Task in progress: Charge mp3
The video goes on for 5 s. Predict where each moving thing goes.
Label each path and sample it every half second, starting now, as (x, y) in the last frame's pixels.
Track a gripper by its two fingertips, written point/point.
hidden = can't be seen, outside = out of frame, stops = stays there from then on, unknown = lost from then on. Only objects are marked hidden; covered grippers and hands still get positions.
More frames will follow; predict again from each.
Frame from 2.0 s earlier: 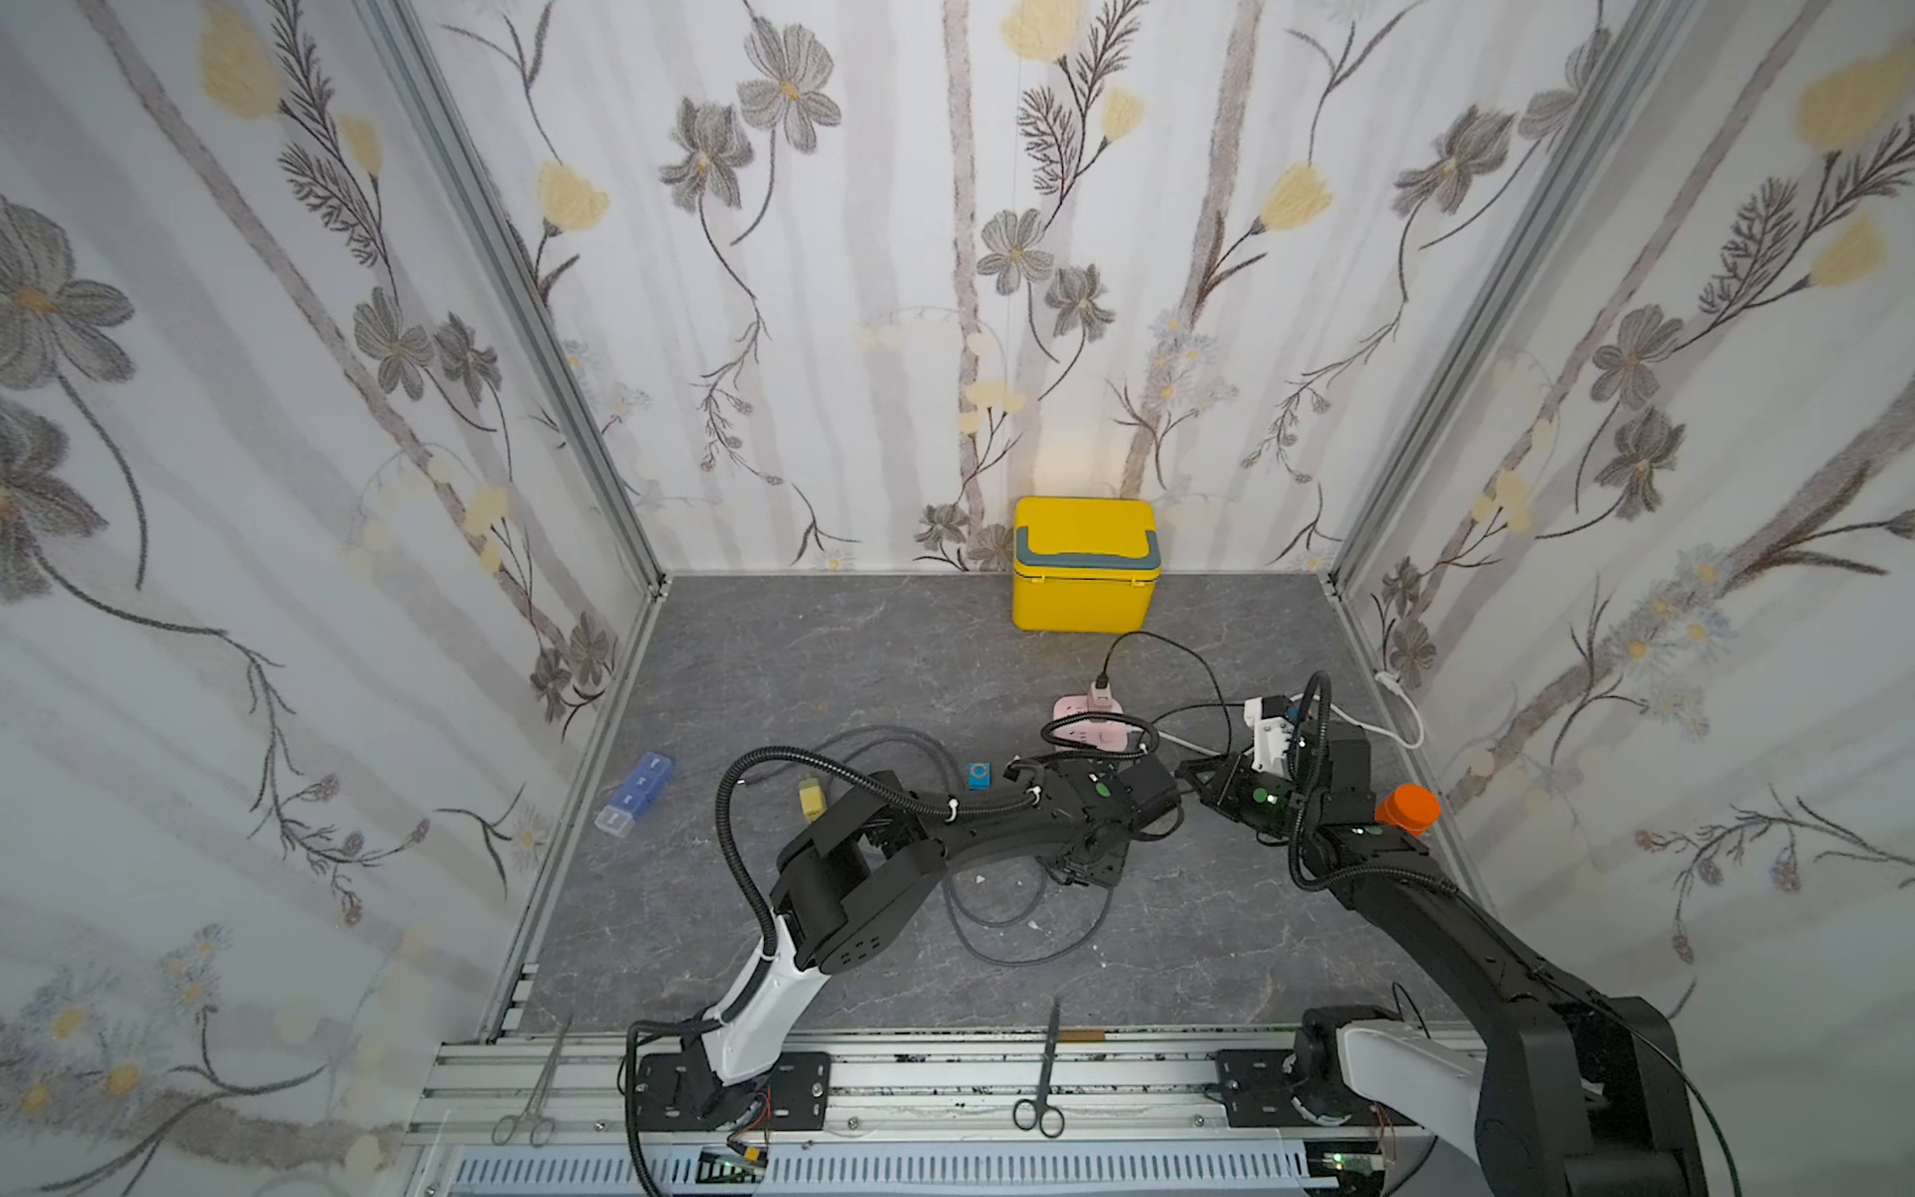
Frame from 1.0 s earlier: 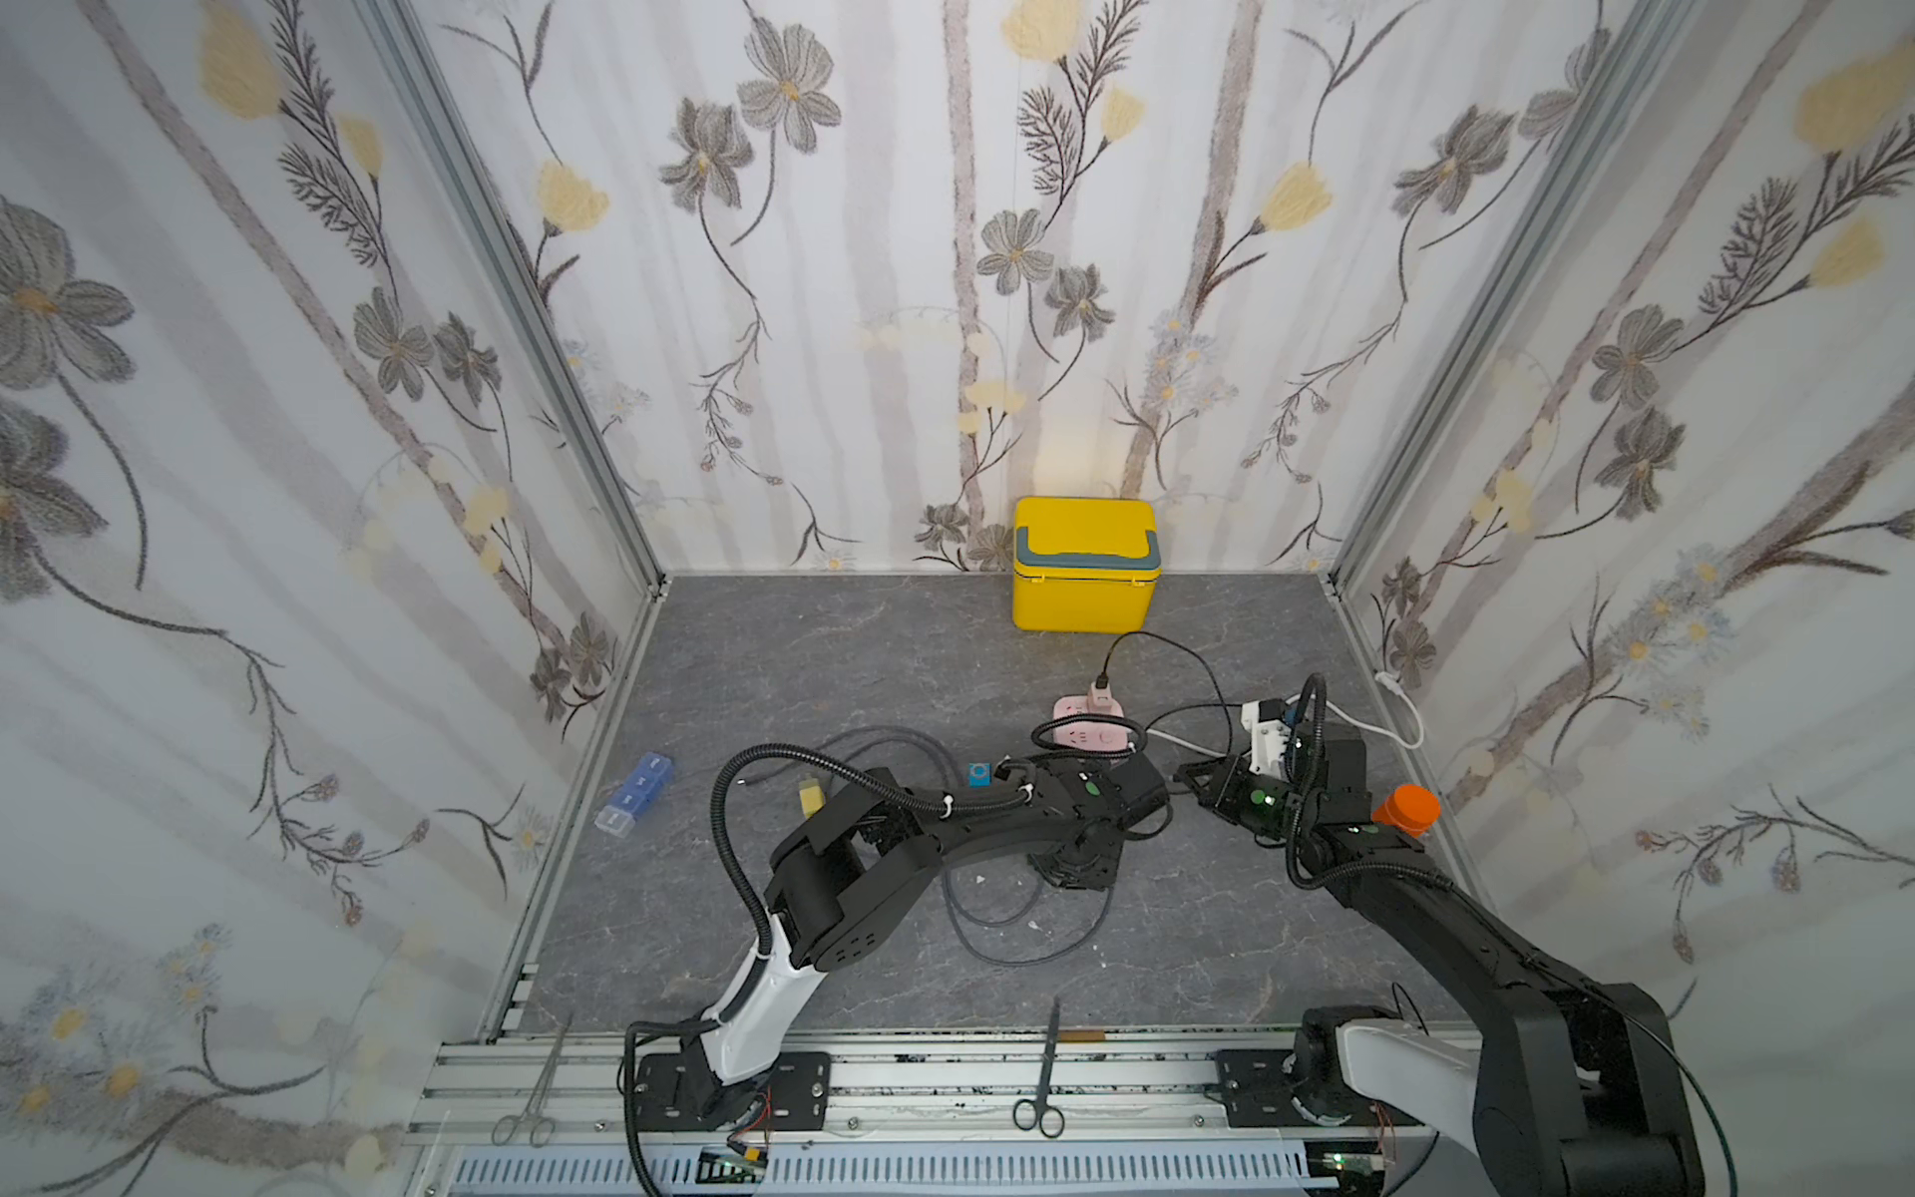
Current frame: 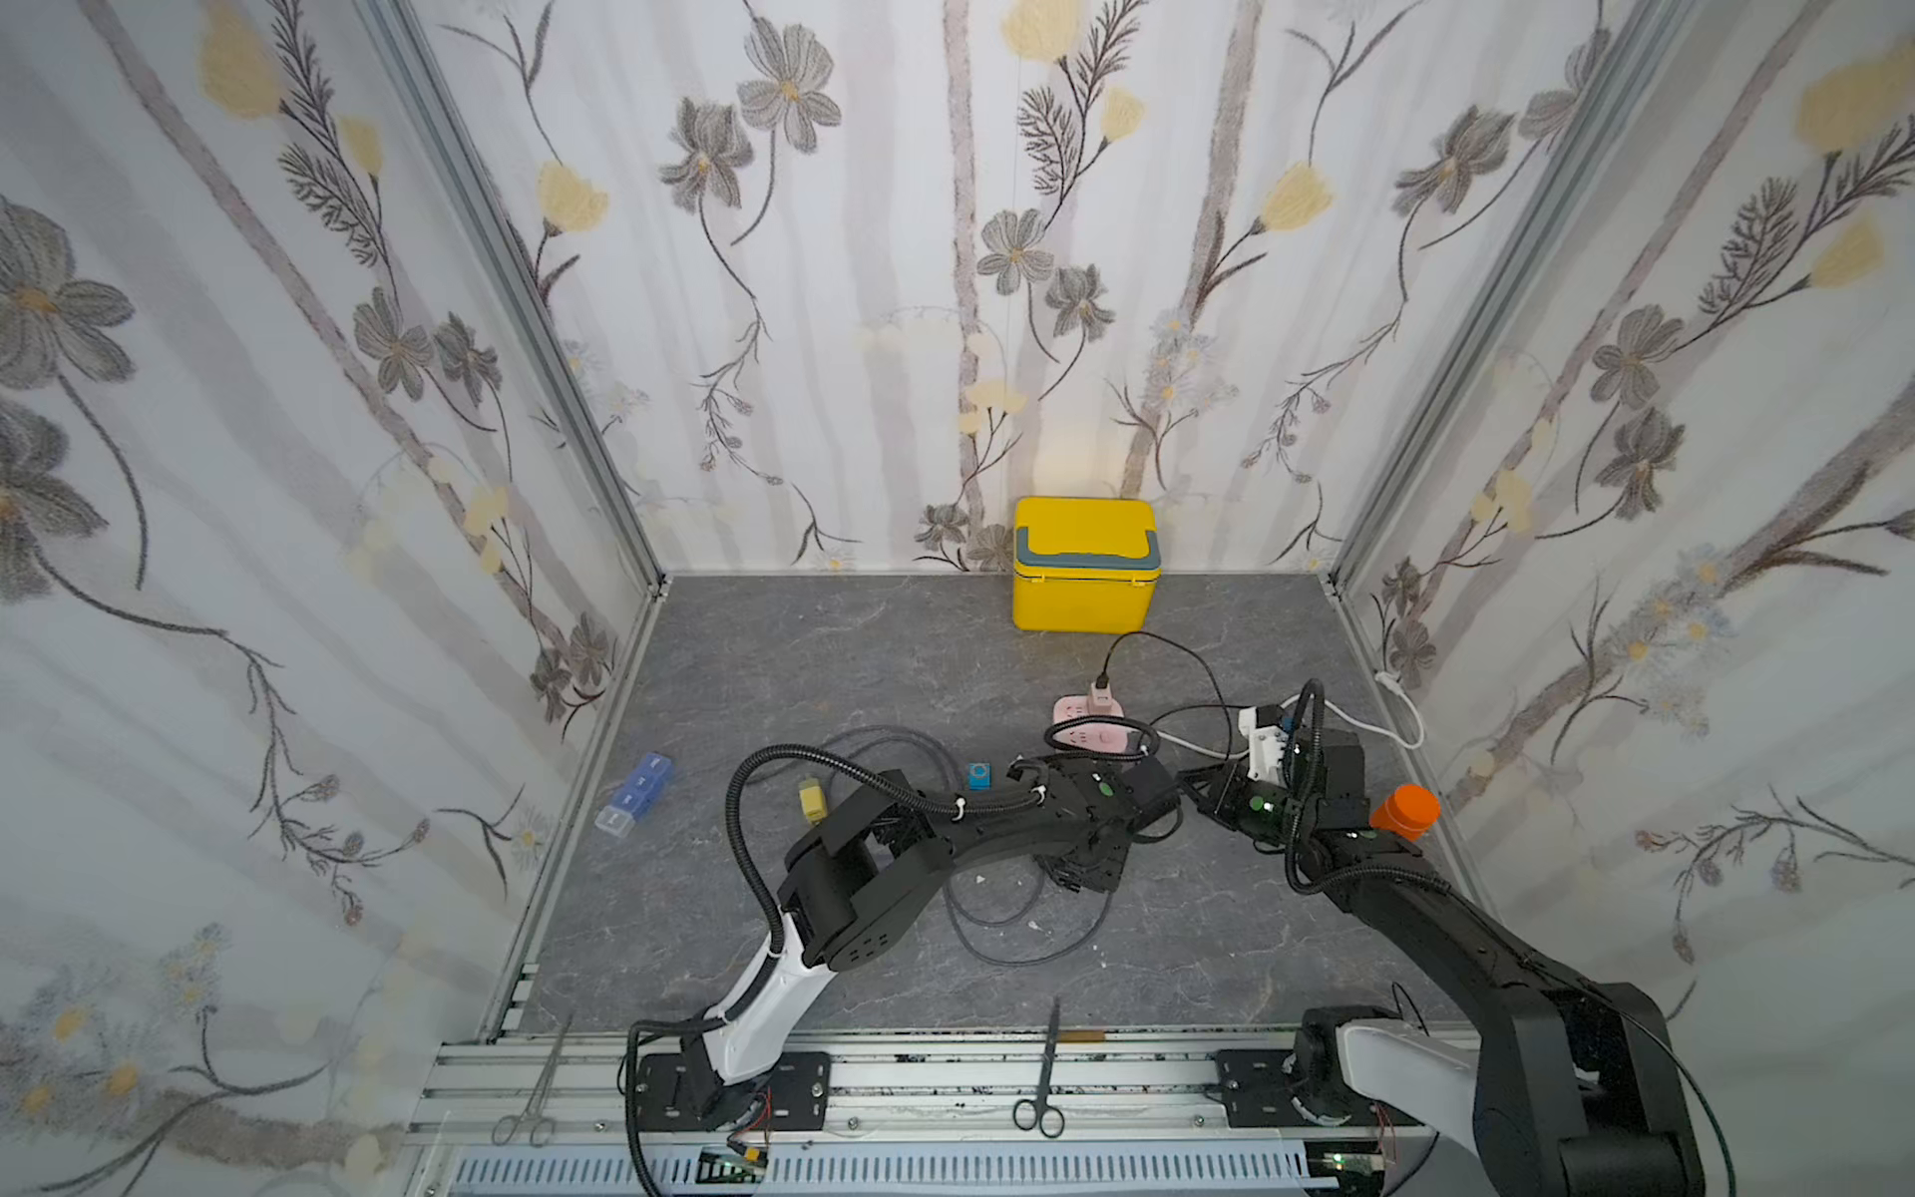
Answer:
black mp3 player: hidden hidden hidden (1099, 765) (1100, 750) (1098, 748) (1098, 748) (1096, 747) (1093, 745) (1085, 738) (1077, 730)
robot's left gripper: (1060, 869)/(1087, 879) (1060, 871)/(1080, 879) (1075, 810)/(1096, 812) (1088, 756)/(1106, 754) (1088, 746)/(1105, 743) (1087, 742)/(1104, 739) (1088, 744)/(1105, 741) (1084, 742)/(1102, 739) (1080, 744)/(1097, 739) (1072, 735)/(1090, 730) (1068, 726)/(1085, 721)
robot's right gripper: (1178, 770)/(1179, 770) (1179, 773)/(1180, 773) (1172, 778)/(1173, 778) (1155, 761)/(1156, 761) (1122, 755)/(1123, 755) (1114, 759)/(1115, 759) (1111, 757)/(1112, 757) (1109, 757)/(1110, 757) (1104, 758)/(1105, 758) (1094, 750)/(1095, 750) (1084, 738)/(1085, 738)

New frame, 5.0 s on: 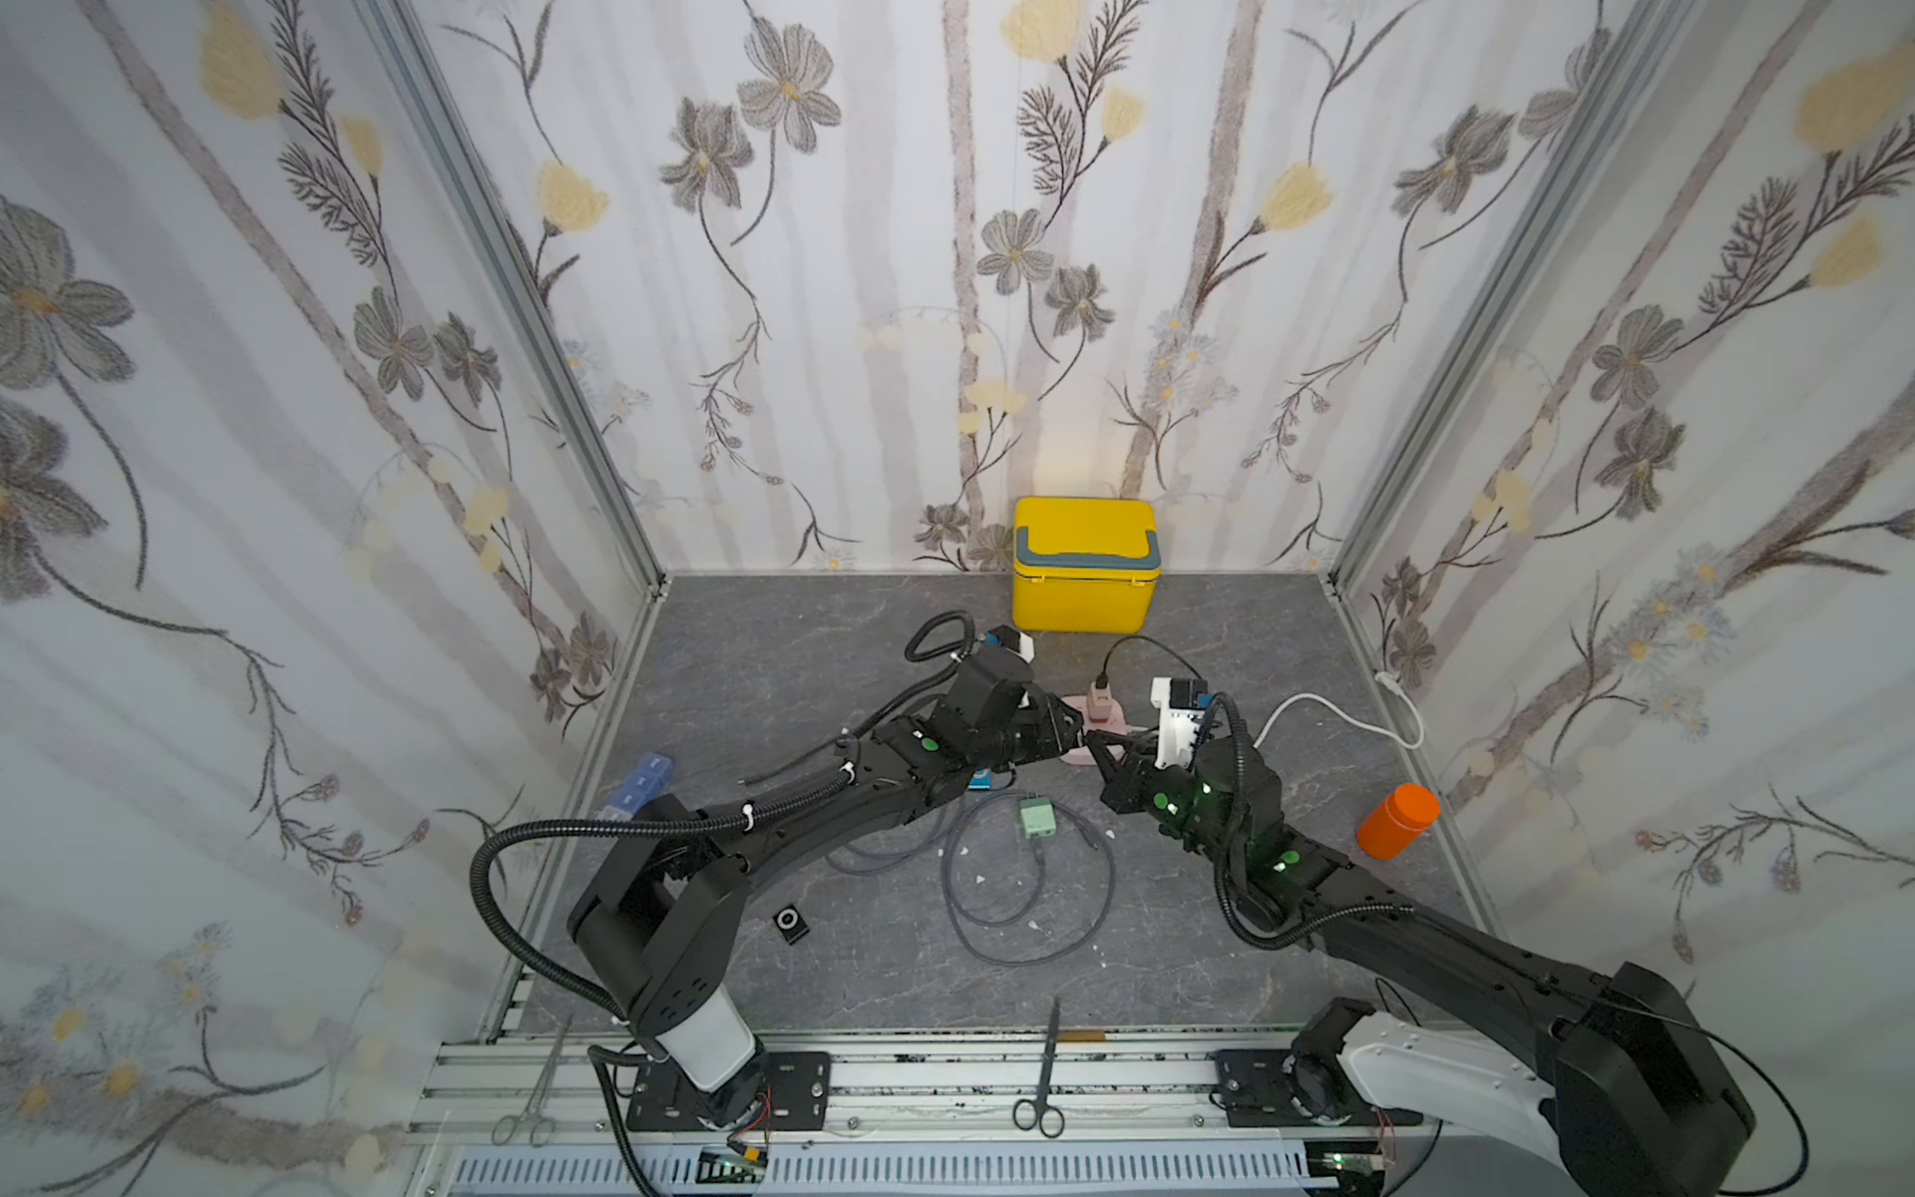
black mp3 player: (1077, 730) (1073, 730) (1072, 728) (1077, 731) (1084, 736) (1091, 741) (1102, 745) (1123, 748) hidden hidden hidden
black charging cable: (1155, 709) (1155, 709) (1155, 709) (1155, 709) (1157, 710) (1160, 712) (1161, 712) (1166, 712) (1165, 714) (1173, 722) (1188, 733)
robot's left gripper: (1068, 726)/(1085, 721) (1063, 726)/(1081, 721) (1062, 724)/(1081, 722) (1068, 727)/(1087, 726) (1083, 737)/(1101, 738) (1087, 743)/(1106, 744) (1092, 746)/(1110, 746) (1112, 738)/(1130, 740) (1089, 707)/(1108, 709) (1057, 693)/(1078, 697) (1120, 740)/(1141, 747)
robot's right gripper: (1084, 738)/(1085, 738) (1079, 740)/(1080, 740) (1075, 739)/(1076, 739) (1073, 743)/(1075, 743) (1088, 755)/(1089, 754) (1089, 756)/(1090, 755) (1089, 760)/(1096, 758) (1092, 769)/(1120, 758) (1089, 811)/(1118, 793) (1157, 741)/(1195, 726) (1232, 647)/(1267, 651)

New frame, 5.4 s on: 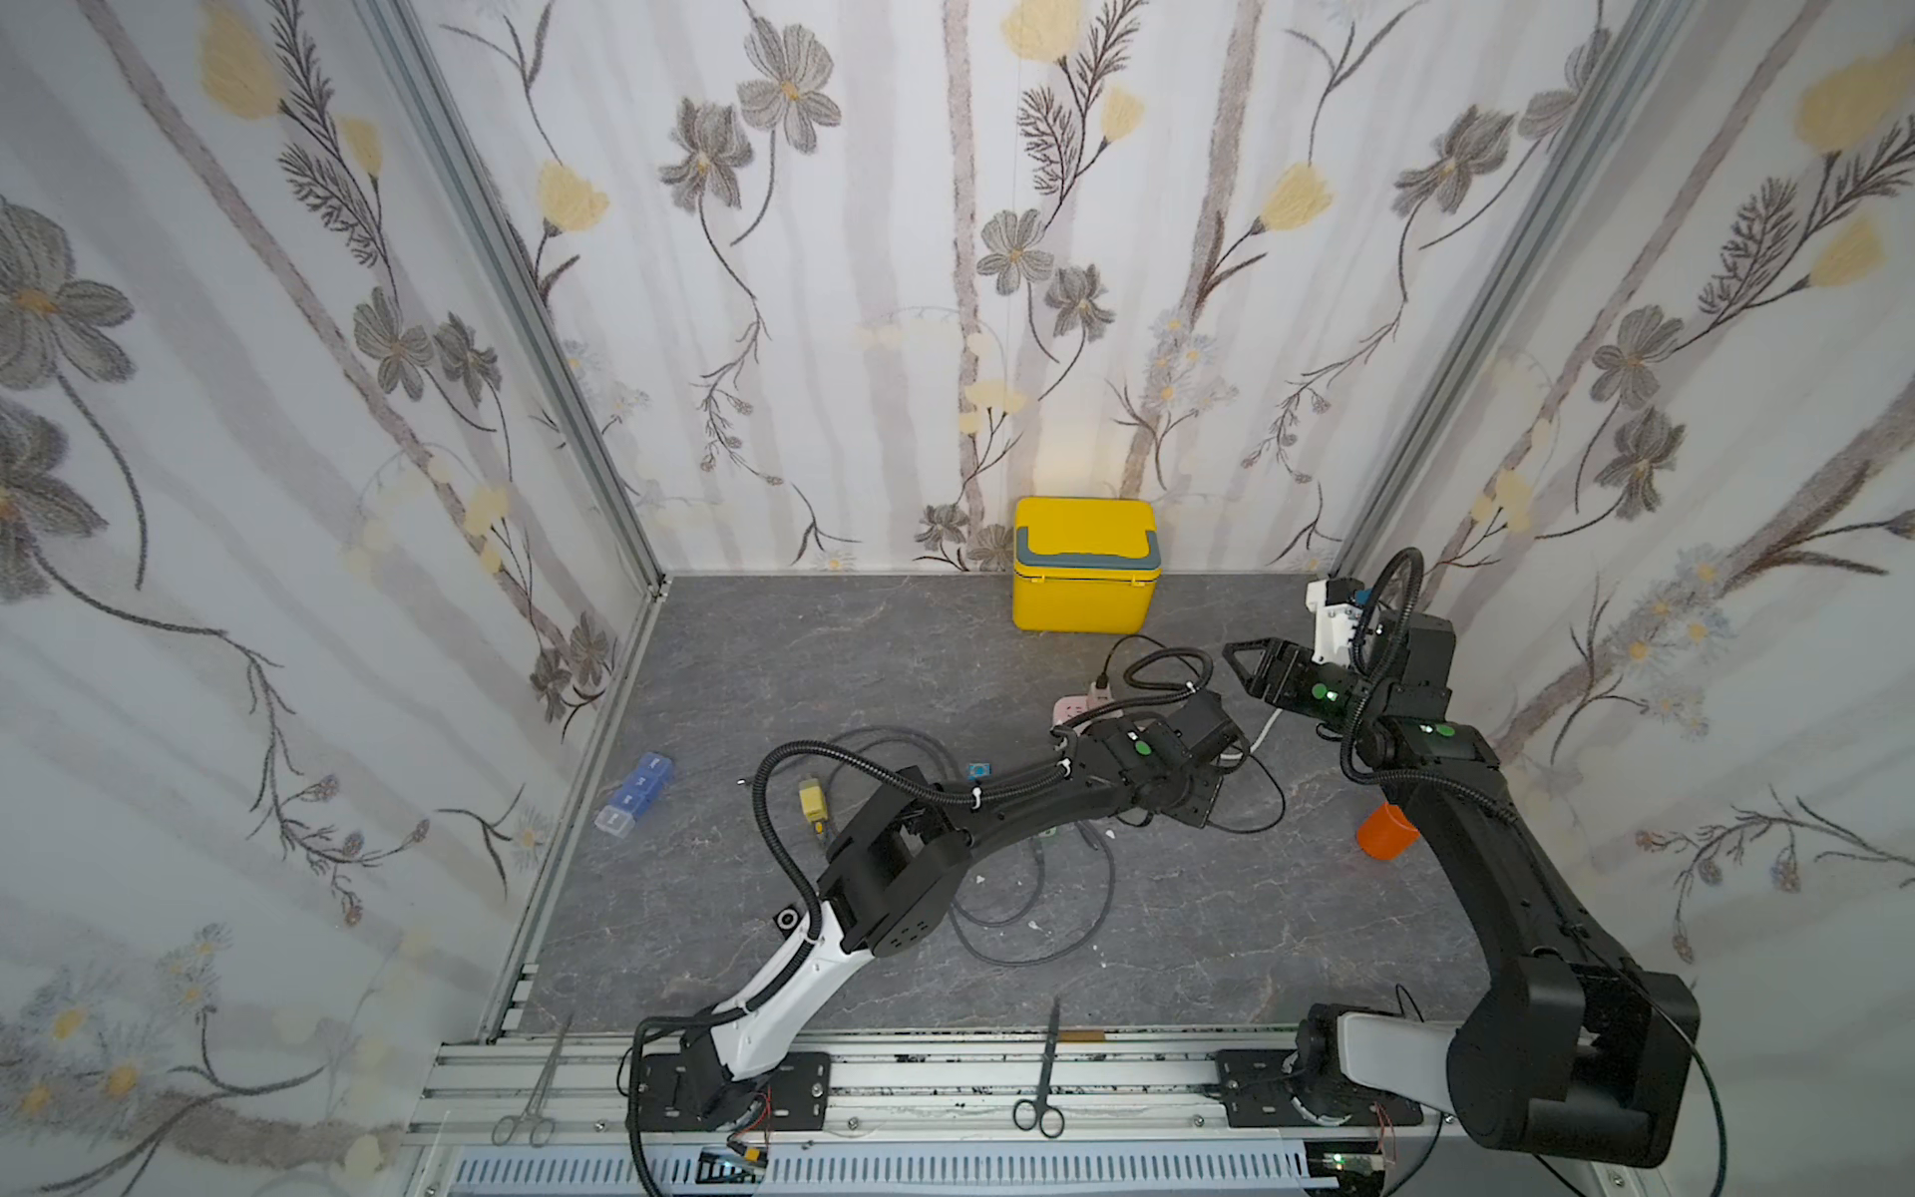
green charger plug: hidden hidden hidden hidden (1038, 820) (1038, 820) (1038, 820) hidden hidden hidden (1056, 778)
robot's left gripper: (1178, 788)/(1198, 797) (1184, 829)/(1204, 838) (1189, 831)/(1210, 842) (1179, 808)/(1213, 821) (1040, 746)/(1076, 753) (992, 780)/(1029, 787) (988, 817)/(1030, 836) (1019, 823)/(1065, 828) (1033, 821)/(1057, 821) (1037, 788)/(1064, 783) (1040, 788)/(1066, 780)
robot's right gripper: (1232, 645)/(1265, 653) (1225, 653)/(1254, 663) (1217, 656)/(1244, 665) (1212, 660)/(1239, 669) (1169, 666)/(1198, 672) (1108, 708)/(1137, 711) (1105, 771)/(1133, 776) (1108, 801)/(1134, 806) (1111, 832)/(1136, 836) (1088, 834)/(1113, 835) (1040, 810)/(1060, 804)

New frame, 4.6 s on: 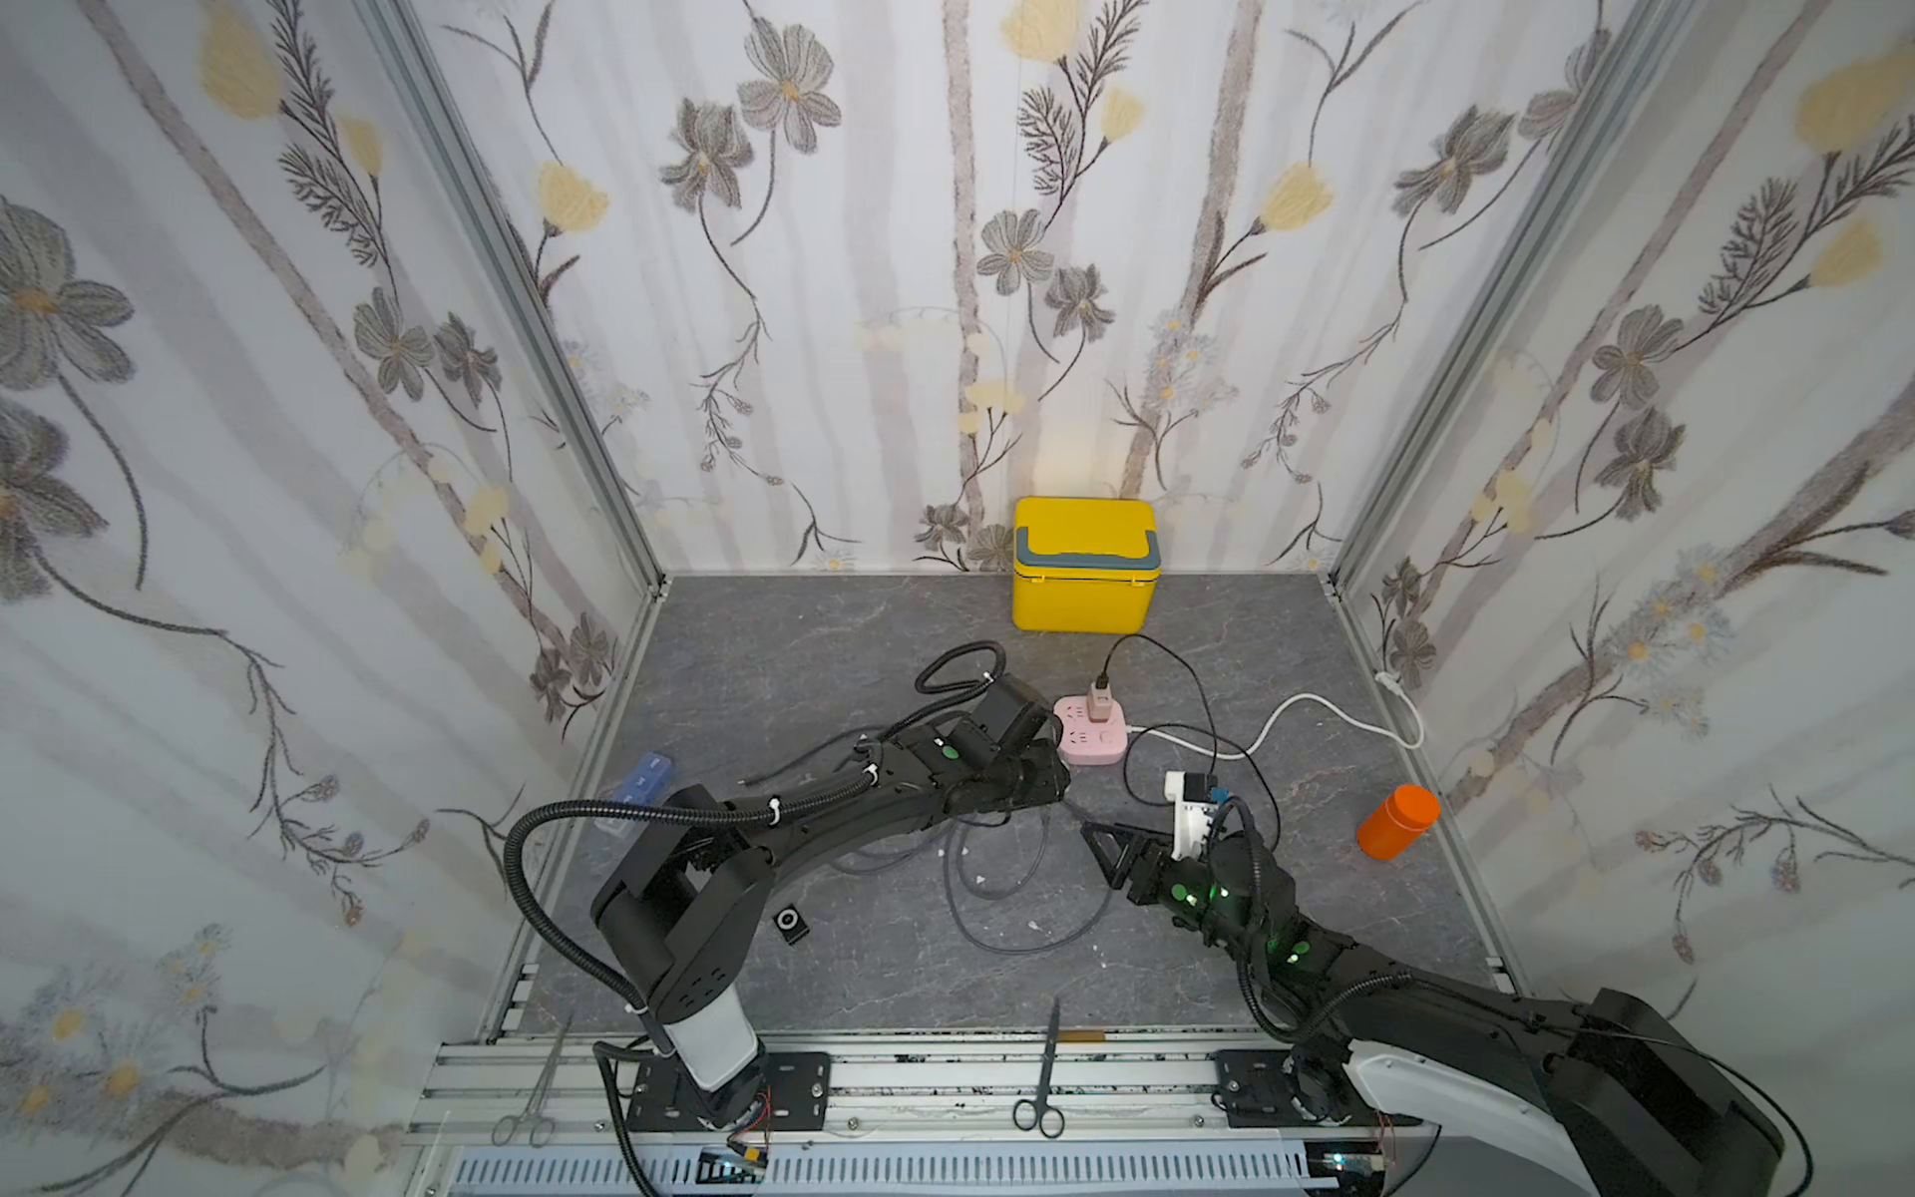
green charger plug: hidden (1056, 778) (1053, 768) (1043, 758) (1032, 763) (1024, 777) (1031, 768) (1040, 762) (1043, 741) (1022, 733) (993, 758)
robot's left gripper: (1039, 785)/(1066, 779) (1042, 786)/(1068, 778) (1042, 782)/(1065, 772) (1038, 775)/(1057, 762) (1022, 785)/(1042, 772) (1010, 794)/(1031, 782) (1016, 784)/(1037, 771) (1023, 779)/(1044, 768) (985, 759)/(1027, 743) (961, 704)/(991, 724) (981, 722)/(994, 758)
robot's right gripper: (1081, 827)/(1105, 825) (1032, 809)/(1052, 802) (1037, 792)/(1054, 788) (1040, 779)/(1051, 776) (1036, 790)/(1053, 786) (1012, 822)/(1031, 815) (1011, 825)/(1020, 822) (1023, 820)/(1024, 820) (1041, 803)/(1042, 802) (1034, 791)/(1035, 790) (1010, 829)/(1010, 828)

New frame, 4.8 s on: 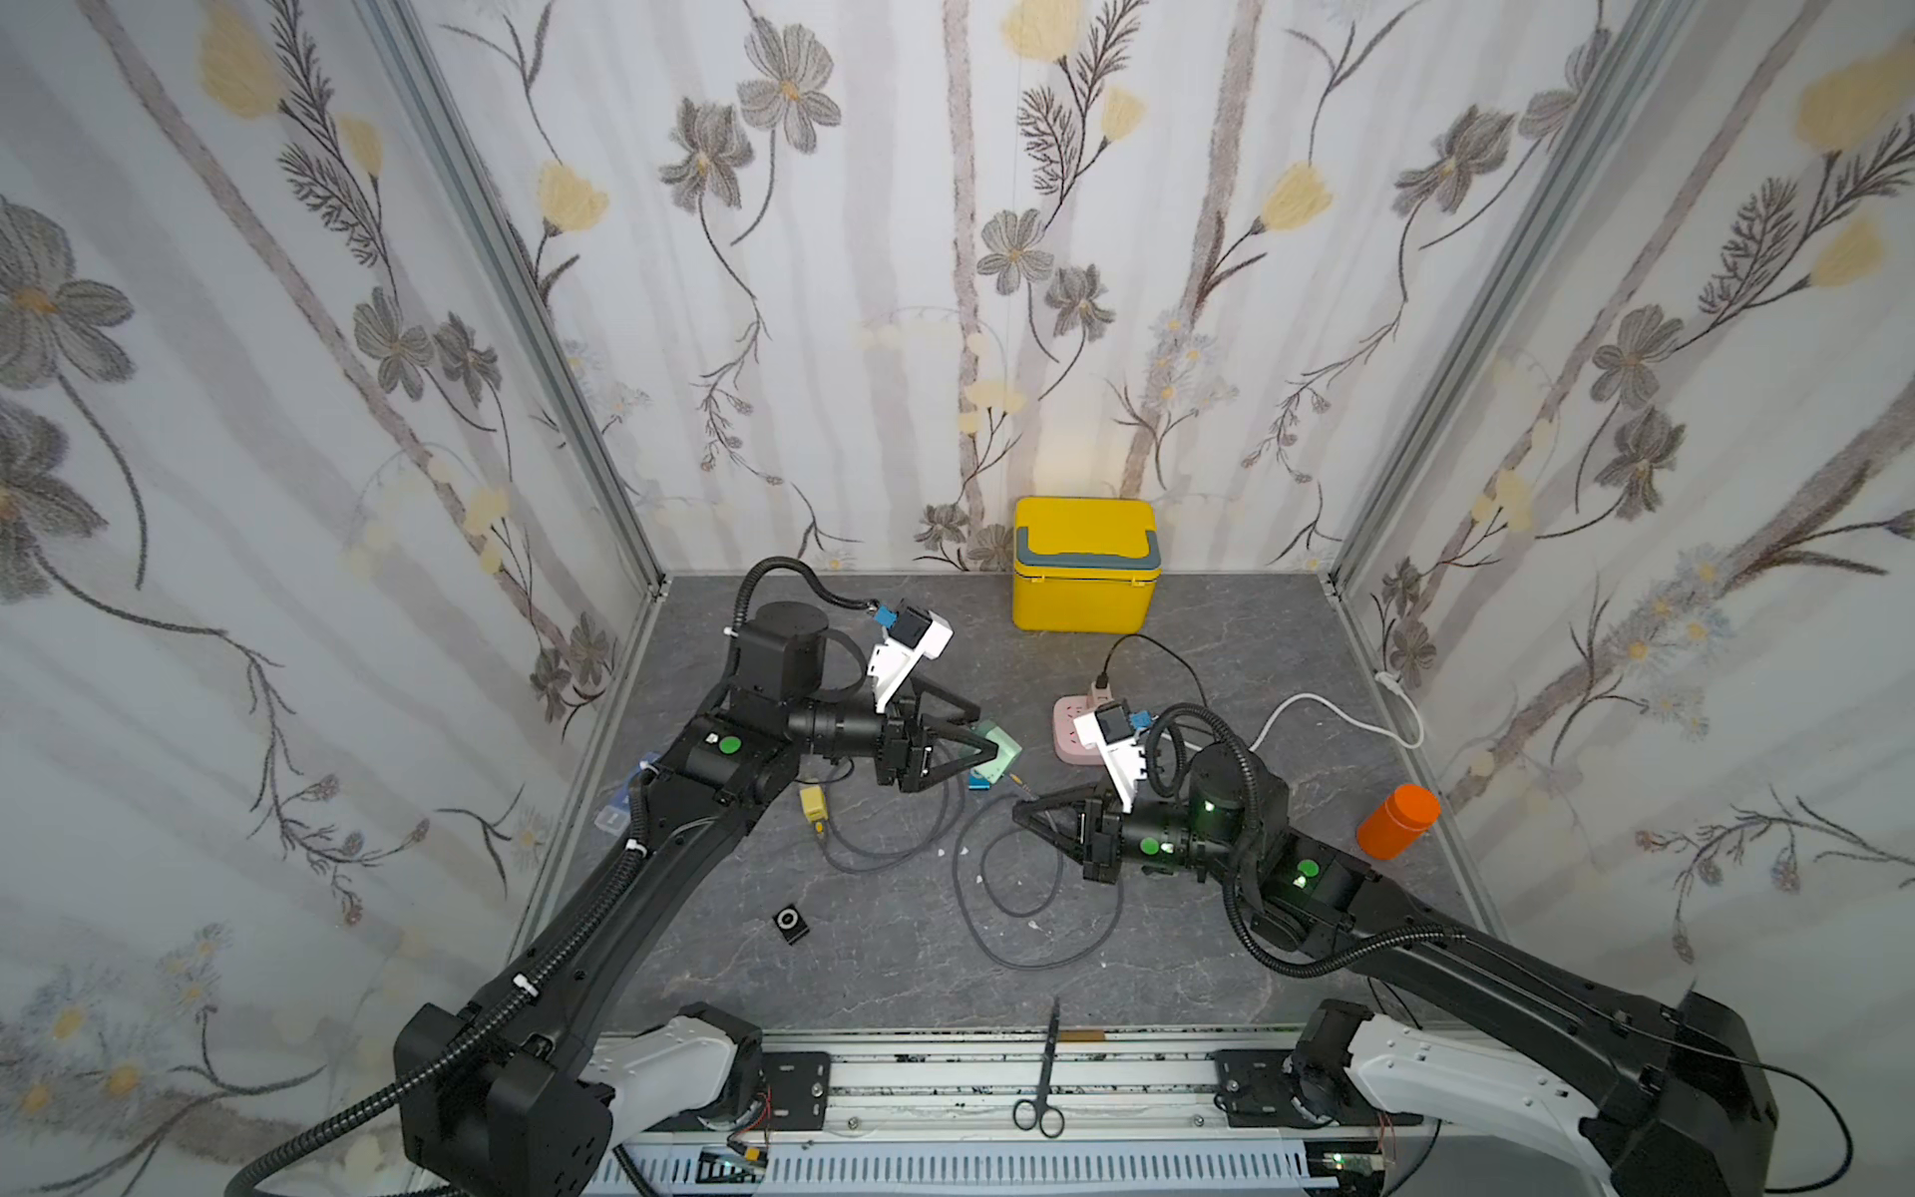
green charger plug: (994, 754) (992, 763) (990, 775) (994, 761) (999, 731) (1004, 748) (1008, 742) (1018, 744) (1030, 726) (1068, 676) (1080, 669)
robot's left gripper: (979, 711)/(995, 747) (982, 738)/(992, 764) (987, 760)/(988, 772) (989, 741)/(993, 747) (990, 717)/(997, 713) (997, 738)/(1002, 741) (1003, 725)/(1008, 729) (1013, 730)/(1017, 736) (1004, 718)/(1013, 729) (917, 647)/(952, 651) (915, 638)/(950, 642)
robot's right gripper: (1012, 823)/(1013, 822) (1010, 835)/(1010, 834) (1011, 838)/(1012, 834) (1056, 816)/(1077, 775) (1055, 817)/(1093, 774) (1050, 771)/(1074, 736) (1019, 787)/(1024, 761) (1012, 782)/(1013, 769) (1022, 768)/(1024, 760) (1070, 680)/(1081, 678) (1085, 666)/(1098, 664)

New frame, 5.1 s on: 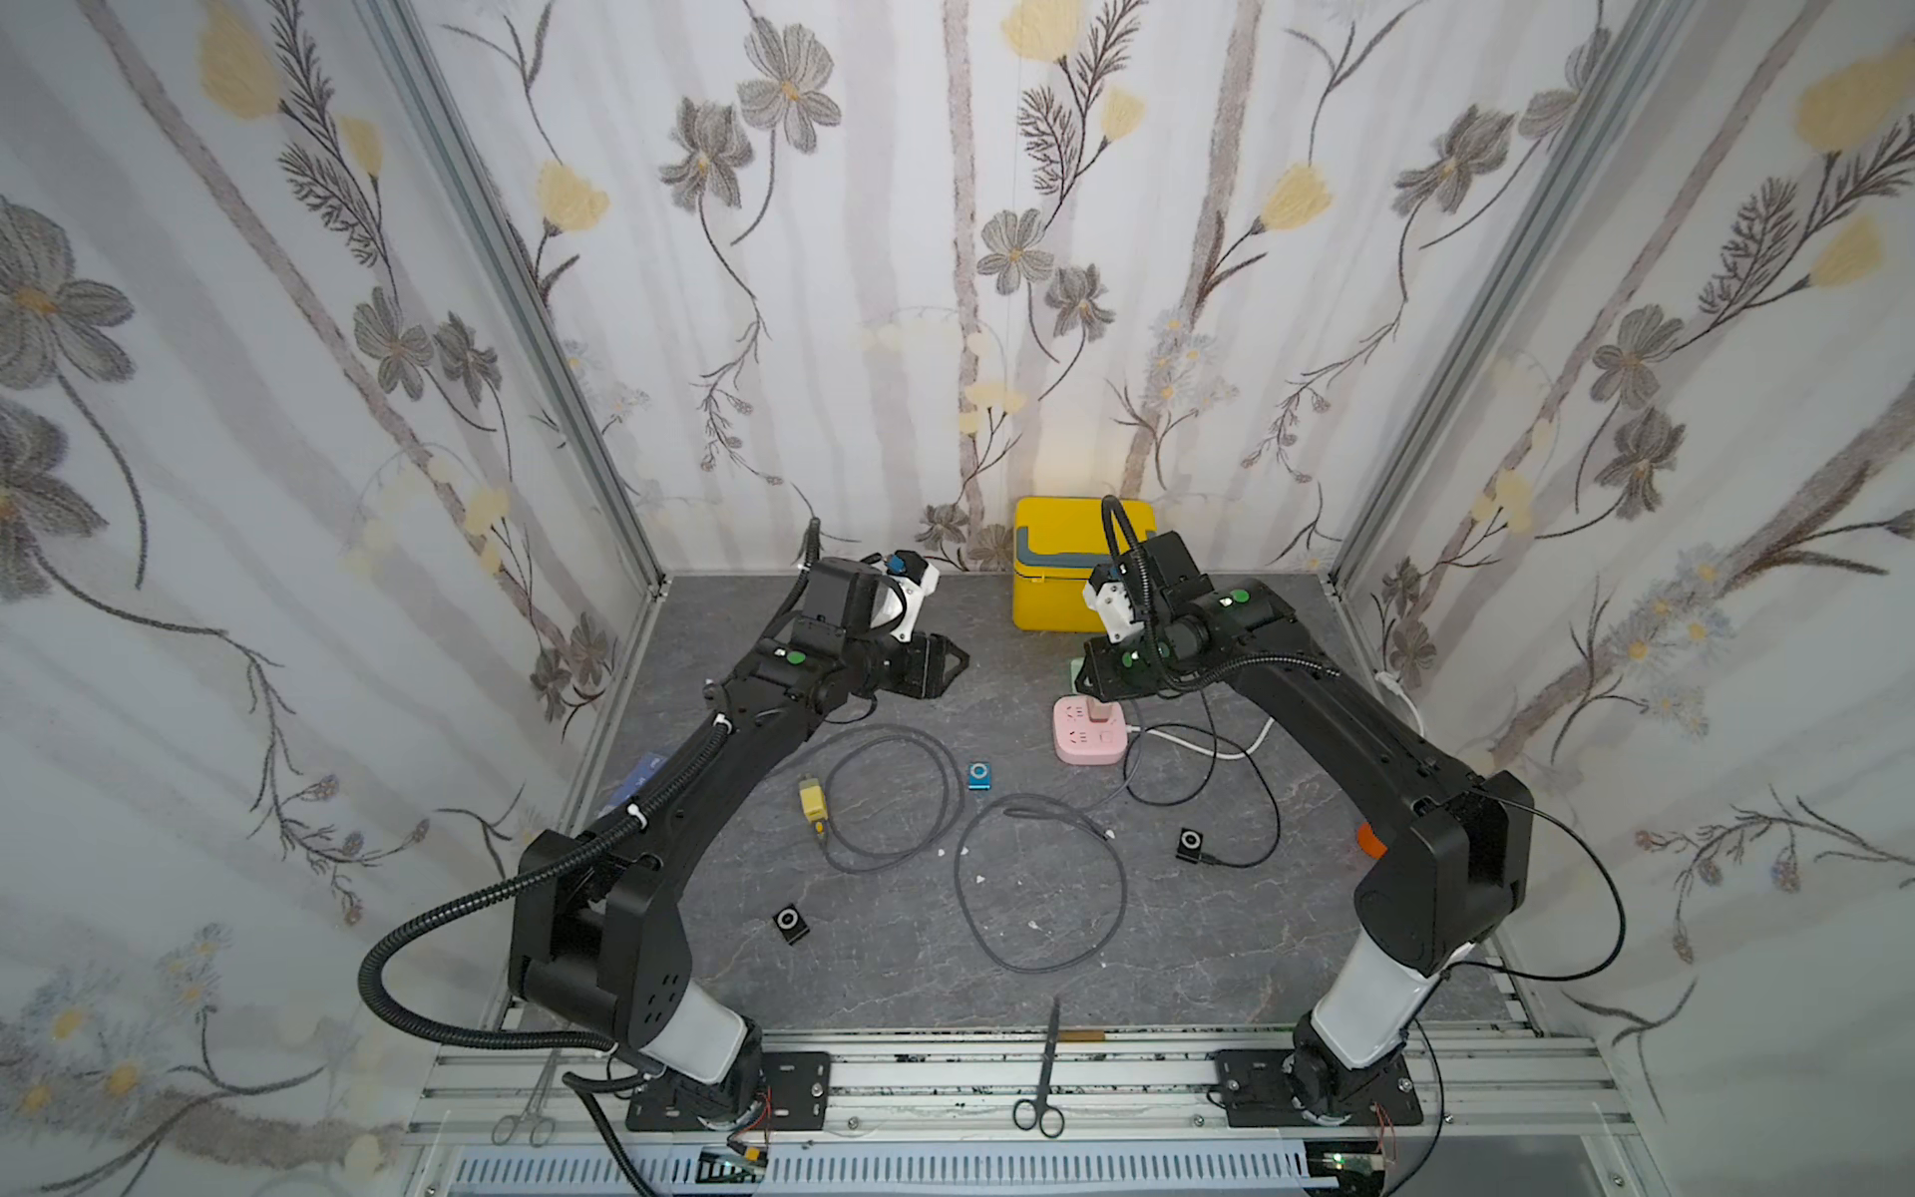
green charger plug: (1080, 670) (1050, 718) (1053, 748) hidden hidden hidden hidden hidden hidden hidden hidden
robot's left gripper: (936, 654)/(968, 661) (982, 731)/(1008, 772) (1016, 726)/(1039, 781) (1017, 741)/(1032, 781) (1013, 734)/(1028, 769) (1006, 718)/(1025, 751) (1011, 722)/(1030, 756) (1013, 726)/(1031, 760) (999, 703)/(1037, 763) (903, 651)/(964, 681) (884, 637)/(944, 653)
robot's right gripper: (1080, 674)/(1093, 672) (1046, 722)/(1056, 718) (1022, 771)/(1030, 765) (1019, 778)/(1026, 770) (1032, 757)/(1047, 746) (1048, 782)/(1069, 772) (1026, 747)/(1051, 738) (1013, 742)/(1023, 737) (1020, 733)/(1031, 729) (1074, 674)/(1088, 672) (1070, 658)/(1084, 658)

